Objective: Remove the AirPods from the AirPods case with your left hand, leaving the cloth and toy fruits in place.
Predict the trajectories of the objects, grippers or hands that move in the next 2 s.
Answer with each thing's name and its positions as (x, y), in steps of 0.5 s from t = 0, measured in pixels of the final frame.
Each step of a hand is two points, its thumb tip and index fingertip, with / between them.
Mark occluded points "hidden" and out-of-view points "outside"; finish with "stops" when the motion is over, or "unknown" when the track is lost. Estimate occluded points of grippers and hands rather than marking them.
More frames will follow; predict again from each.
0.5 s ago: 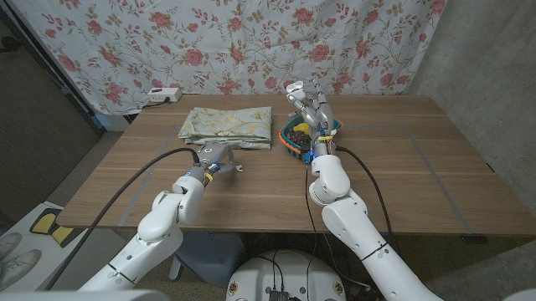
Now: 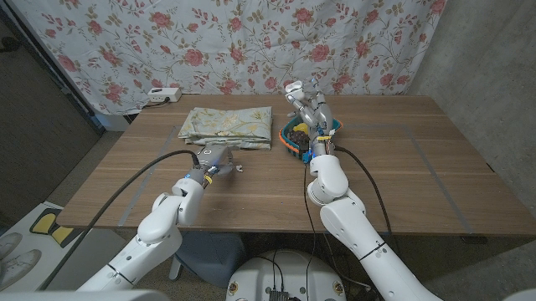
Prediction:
white AirPods case: (295, 90) (293, 89) (290, 89) (287, 91) (284, 93)
left robot hand: (234, 166)/(232, 159) (234, 166)/(231, 159) (236, 165)/(230, 156) (240, 157)/(233, 147) (246, 148)/(237, 137)

